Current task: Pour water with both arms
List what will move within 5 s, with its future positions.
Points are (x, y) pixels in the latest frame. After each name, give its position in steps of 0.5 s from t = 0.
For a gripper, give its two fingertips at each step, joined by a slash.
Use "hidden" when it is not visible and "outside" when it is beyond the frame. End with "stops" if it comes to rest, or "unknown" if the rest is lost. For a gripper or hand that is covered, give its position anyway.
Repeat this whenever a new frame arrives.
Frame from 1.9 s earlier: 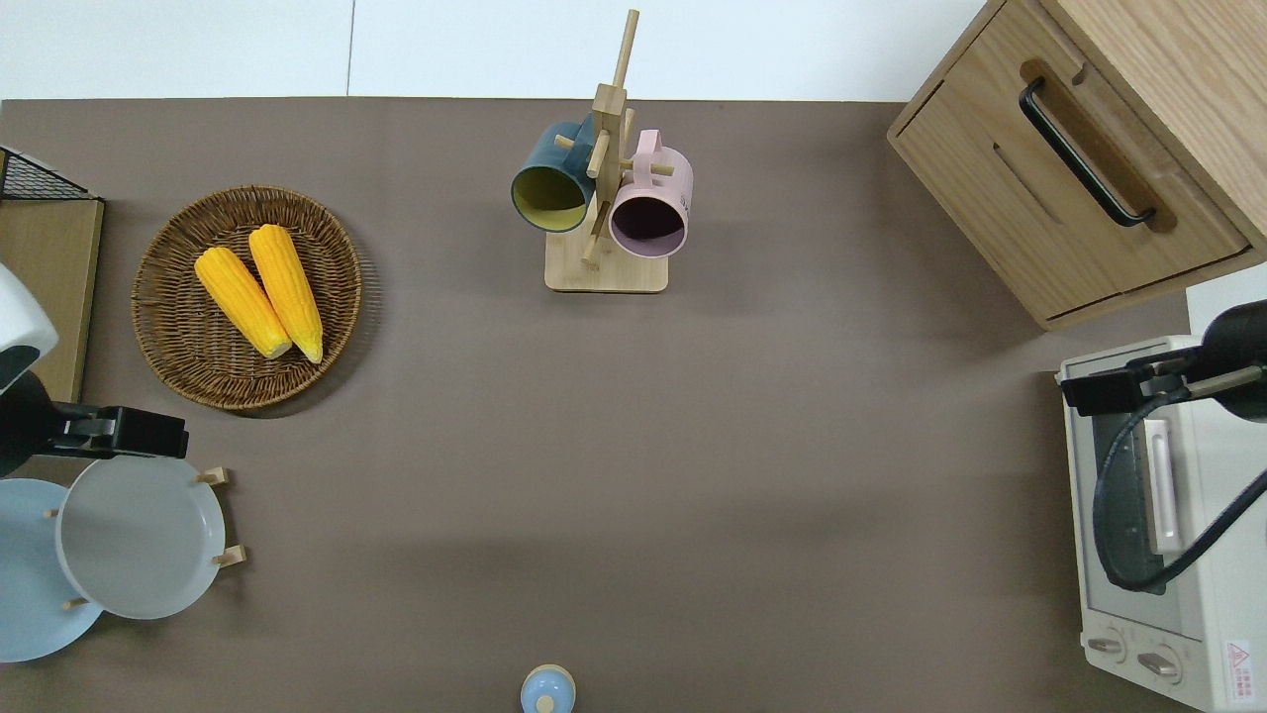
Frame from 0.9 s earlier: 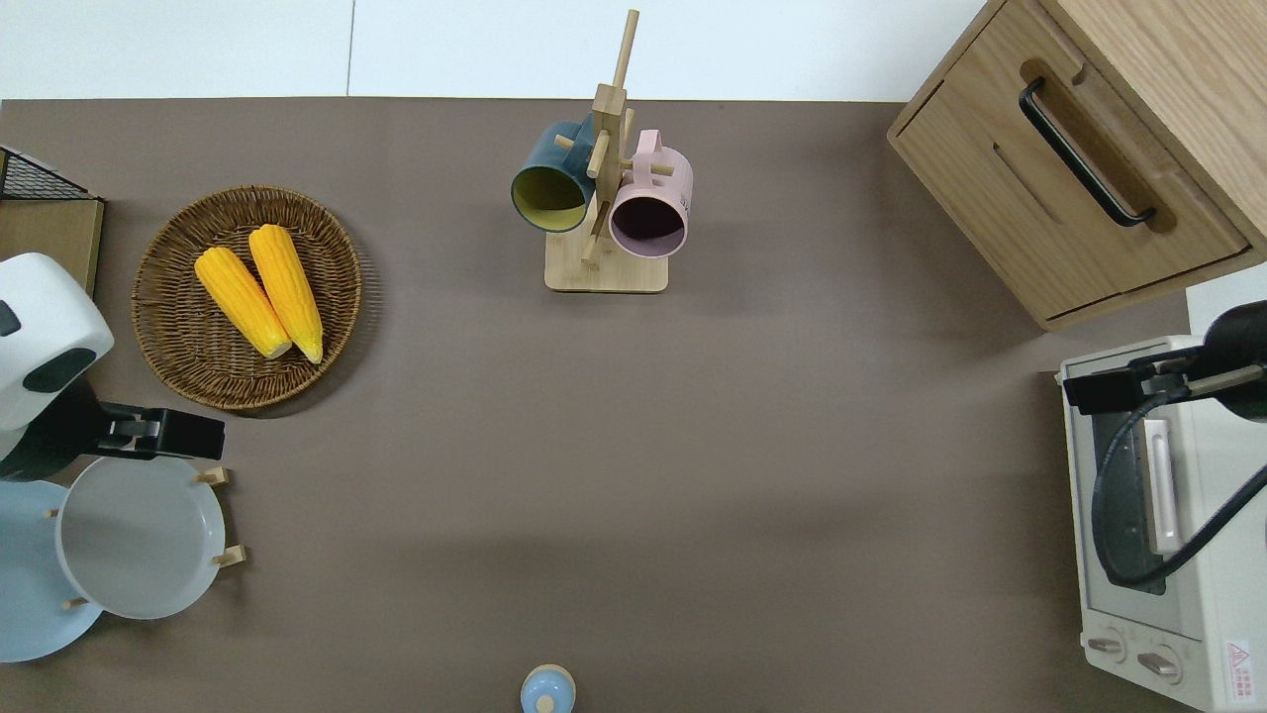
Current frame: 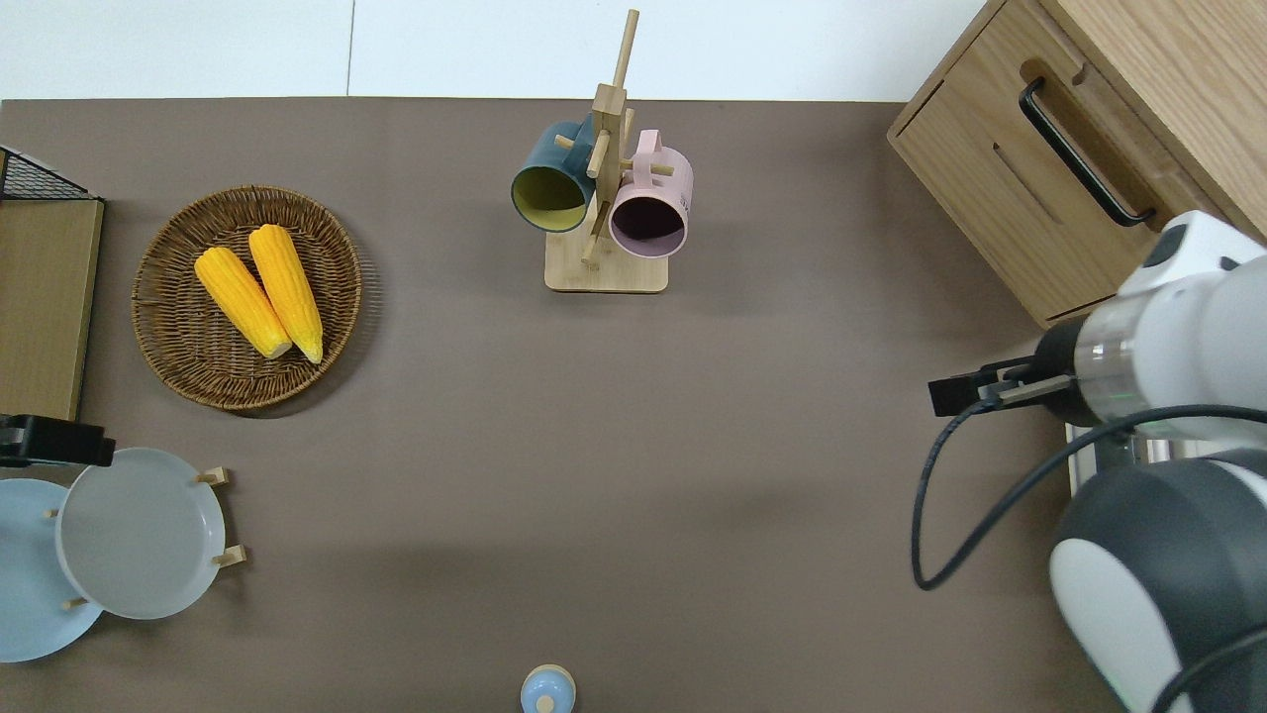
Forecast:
pink mug: (651, 202) (651, 202) (651, 202) (651, 202) (651, 202) (651, 202) (651, 202) (655, 198) (662, 192) (665, 189) (692, 174)
right gripper: (1085, 376)/(1093, 404) (936, 365)/(955, 395) (774, 342)/(801, 365) (692, 308)/(723, 328) (674, 271)/(705, 291) (666, 244)/(694, 265) (663, 233)/(684, 251) (670, 230)/(683, 242) (679, 224)/(691, 236) (683, 221)/(695, 232) (713, 207)/(725, 219)

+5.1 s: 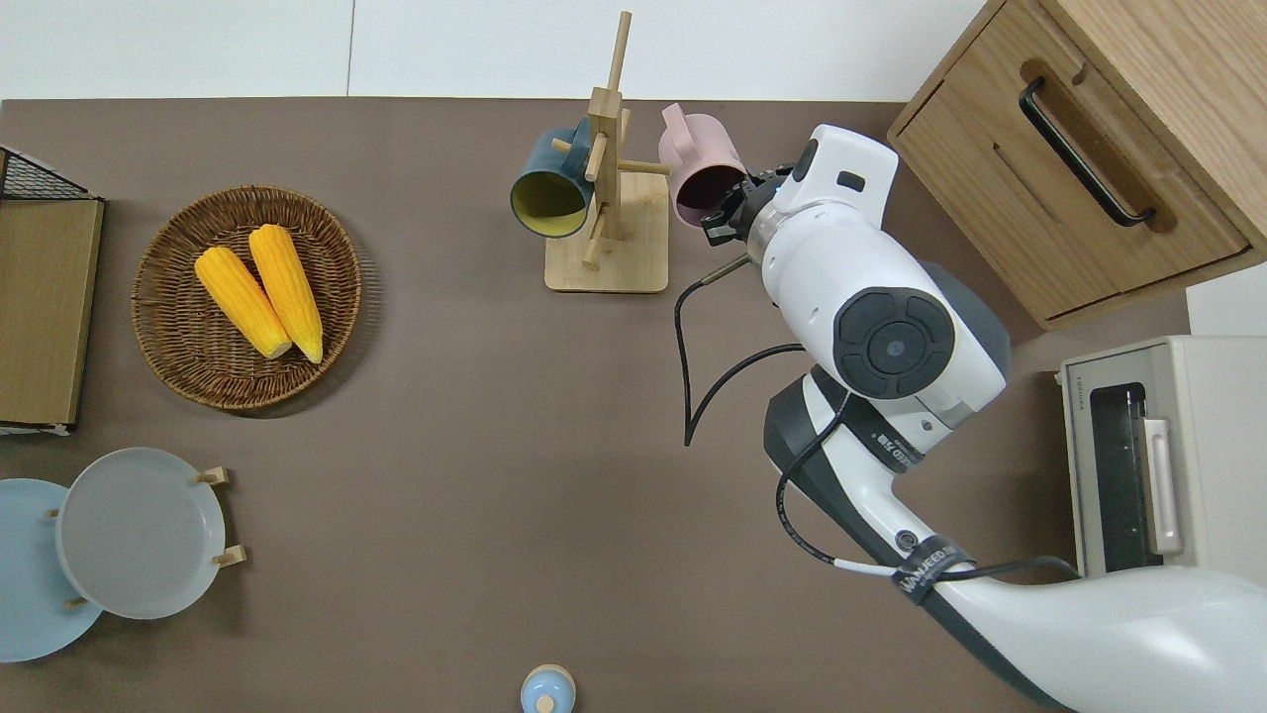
pink mug: (703, 168) (731, 163) (771, 185) (736, 252) (650, 347) (563, 443) (511, 459) (479, 435) (474, 429) (469, 422) (467, 420)
clear water bottle: hidden hidden hidden hidden hidden hidden hidden (111, 302) (170, 315) (230, 328) (262, 343)
left gripper: outside outside outside outside outside outside outside (111, 266)/(87, 326) (174, 282)/(150, 340) (236, 298)/(213, 354) (271, 314)/(245, 369)
right gripper: (725, 202)/(737, 214) (756, 196)/(768, 208) (796, 214)/(808, 225) (758, 276)/(771, 284) (669, 365)/(682, 371) (580, 455)/(594, 458) (526, 465)/(540, 466) (493, 437)/(507, 435) (489, 428)/(504, 424) (486, 419)/(502, 414) (506, 408)/(527, 401)

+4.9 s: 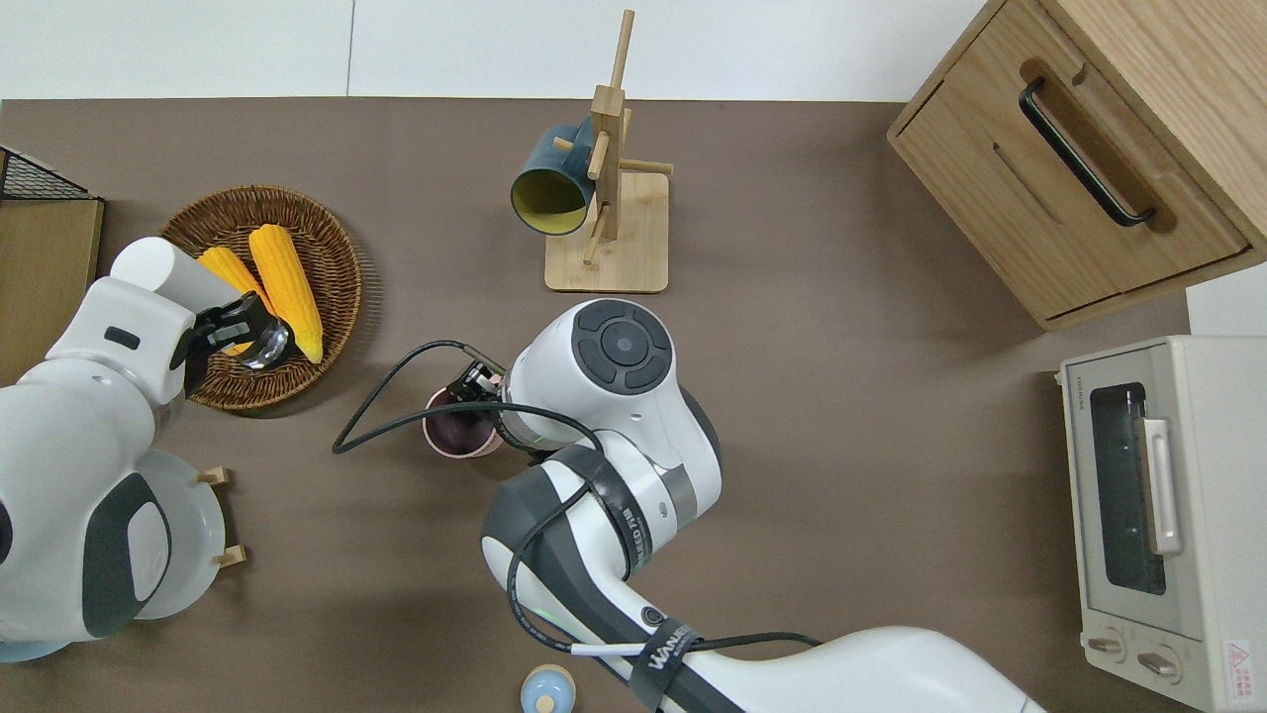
clear water bottle: (249, 333) (297, 375) (360, 442) (395, 475) (416, 497) (432, 528) (436, 539) (439, 541) stops
left gripper: (257, 303)/(234, 358) (312, 347)/(279, 398) (382, 416)/(340, 461) (420, 454)/(371, 490) (443, 479)/(390, 509) (462, 510)/(404, 533) (467, 519)/(406, 541) (471, 520)/(408, 536) (474, 520)/(410, 532) stops
right gripper: (485, 416)/(501, 410) (579, 384)/(612, 375) (847, 321)/(879, 325) (1023, 331)/(1048, 342) (1136, 341)/(1158, 356) outside outside outside outside outside outside

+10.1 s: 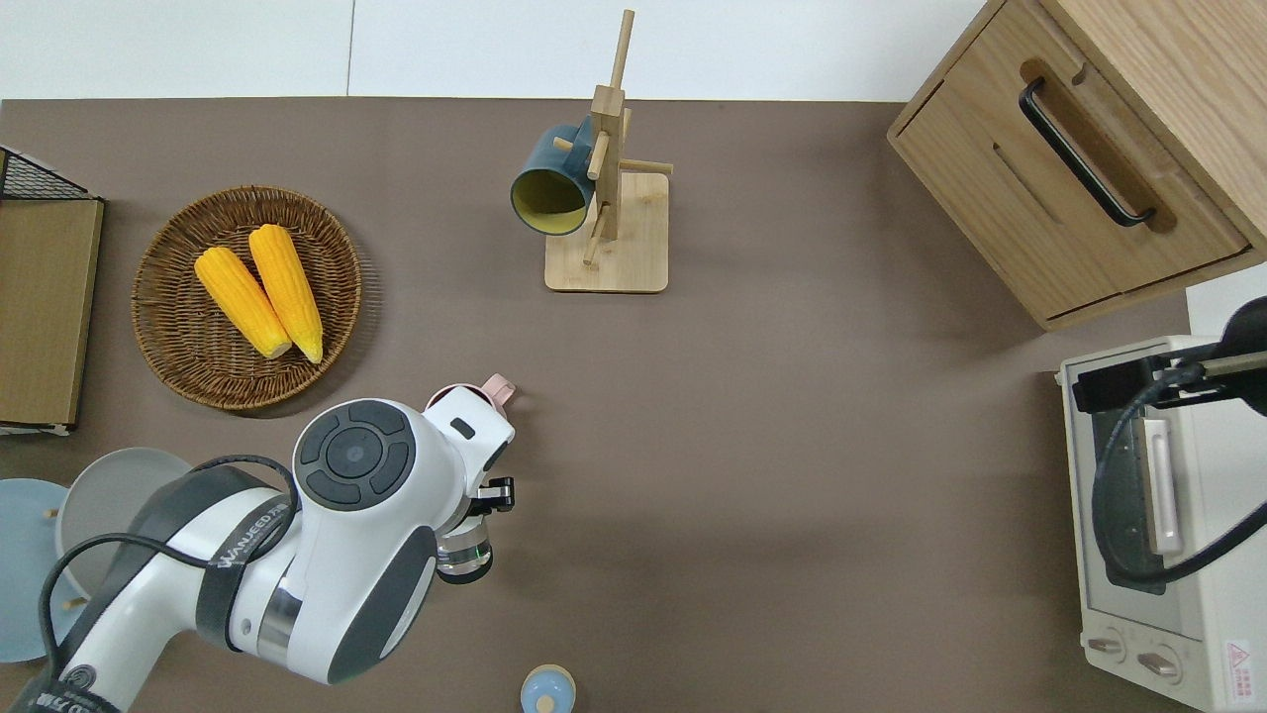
clear water bottle: (457, 531) (448, 533) (408, 511) (365, 470) (307, 404) (283, 372) hidden hidden hidden hidden hidden
left gripper: (487, 507)/(422, 515) (476, 507)/(412, 521) (433, 484)/(372, 506) (387, 442)/(328, 471) (322, 373)/(269, 410) (297, 339)/(246, 382) outside outside outside outside outside

